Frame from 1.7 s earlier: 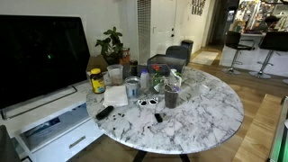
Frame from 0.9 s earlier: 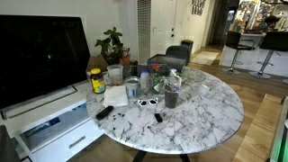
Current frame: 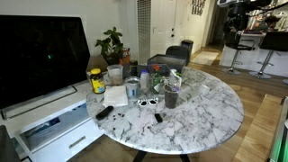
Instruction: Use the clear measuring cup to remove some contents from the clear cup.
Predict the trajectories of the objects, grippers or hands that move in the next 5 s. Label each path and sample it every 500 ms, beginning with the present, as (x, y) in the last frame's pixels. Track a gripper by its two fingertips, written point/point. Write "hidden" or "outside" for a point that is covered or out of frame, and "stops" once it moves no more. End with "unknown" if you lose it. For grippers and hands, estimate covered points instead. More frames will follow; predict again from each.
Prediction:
gripper: (226, 40)/(236, 40) (221, 40)/(231, 42) (217, 56)/(228, 61) (219, 67)/(230, 72) (219, 70)/(229, 75) (213, 74)/(224, 79) (207, 77)/(216, 84) (207, 81)/(216, 87) (208, 86)/(215, 92) (207, 87)/(213, 92) (204, 87)/(210, 91)

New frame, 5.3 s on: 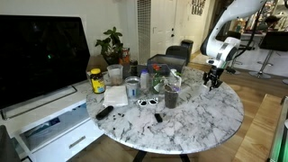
clear measuring cup: (204, 89) (204, 89) (204, 89) (205, 89) (210, 88) (201, 86) (193, 84) (188, 83) (183, 82) (179, 83) (179, 86)
gripper: (204, 87)/(209, 91) (204, 86)/(209, 89) (205, 86)/(210, 89) (208, 88)/(209, 89) (215, 87)/(215, 88) (222, 88)/(223, 88) (202, 87)/(202, 87) (188, 83)/(188, 83) stops

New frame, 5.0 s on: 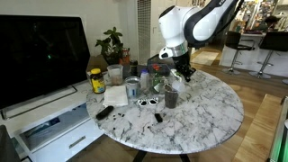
clear measuring cup: (179, 86) (178, 85) (180, 88) (175, 90) (174, 88) (174, 88) (174, 89) (171, 83) (170, 80) (169, 79) (168, 78)
gripper: (187, 81)/(188, 81) (187, 79)/(187, 79) (191, 80)/(191, 80) (185, 84)/(186, 84) (184, 82)/(184, 83) (185, 85)/(185, 85) (183, 82)/(184, 82) (178, 76)/(178, 77) (176, 71)/(176, 71) stops

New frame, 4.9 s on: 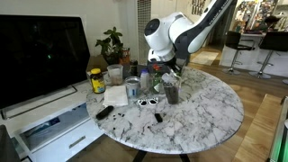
clear measuring cup: (168, 78) (171, 78) (178, 72) (182, 67) (186, 66) (187, 66) (188, 64) (187, 65) (186, 67) (196, 73) (198, 76)
gripper: (175, 71)/(175, 71) (176, 71)/(176, 72) (188, 66)/(188, 66) (191, 60)/(191, 61) (194, 64)/(194, 64) (195, 65)/(195, 65) (194, 62)/(194, 63) (190, 63)/(190, 63) (190, 65)/(190, 65) (204, 72)/(205, 73) (205, 73)/(205, 74)

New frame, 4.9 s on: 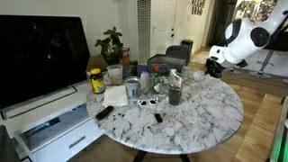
clear measuring cup: (199, 76) (197, 78) (196, 82) (195, 87) (193, 89) stops
gripper: (205, 74)/(205, 74) (203, 74)/(203, 75) (205, 80)/(205, 80) (201, 84)/(202, 85) (198, 83)/(199, 84) (199, 88)/(199, 88) (198, 87)/(199, 90) (196, 83)/(199, 93) (195, 82)/(200, 94) (199, 79)/(204, 90) (204, 76)/(210, 86)

